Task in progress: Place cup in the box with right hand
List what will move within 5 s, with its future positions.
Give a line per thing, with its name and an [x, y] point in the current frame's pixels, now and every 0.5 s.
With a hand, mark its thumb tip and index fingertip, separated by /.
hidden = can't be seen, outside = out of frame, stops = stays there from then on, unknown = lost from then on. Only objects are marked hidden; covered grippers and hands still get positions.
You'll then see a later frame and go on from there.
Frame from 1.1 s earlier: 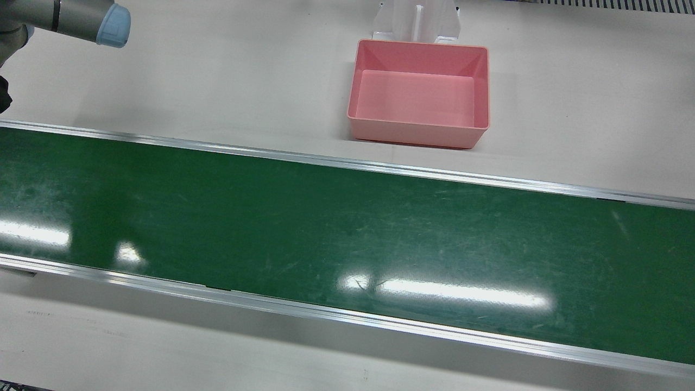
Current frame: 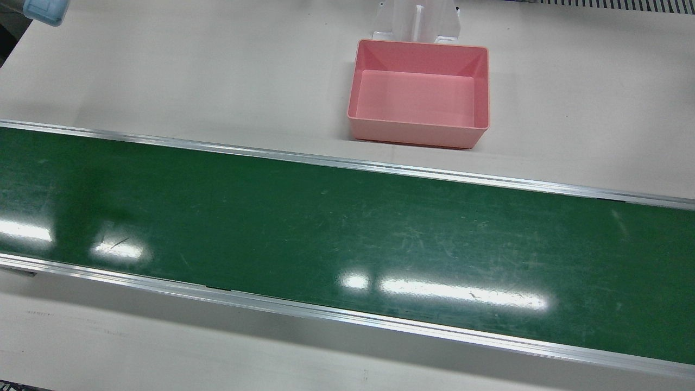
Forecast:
light blue plastic cup: hidden [694, 278] [620, 264] [534, 248] [449, 233] [370, 223] [291, 212] [240, 206] [205, 201] [119, 188] [32, 176]

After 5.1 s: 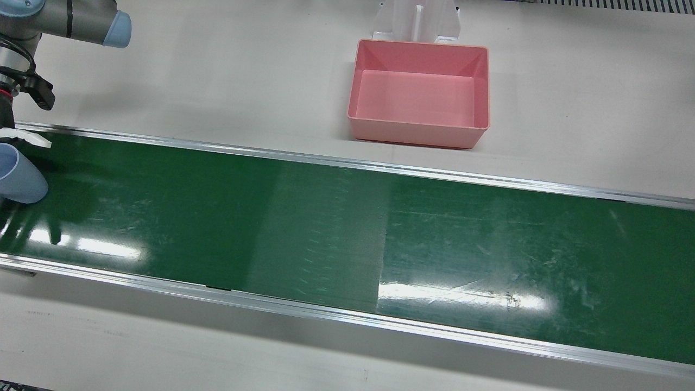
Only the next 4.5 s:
light blue plastic cup: [14, 174] [8, 149] [3, 115] [46, 58] [194, 42] [342, 26] [386, 63] [388, 80] [381, 78] [374, 77]
white five-fingered robot hand: [50, 144]/[0, 193] [39, 138]/[3, 169] [31, 120]/[7, 136] [71, 66]/[55, 83] [204, 42]/[210, 63] [337, 18]/[364, 43] [380, 13]/[410, 59] [366, 21]/[386, 78] [333, 34]/[339, 92] [301, 47]/[292, 106]

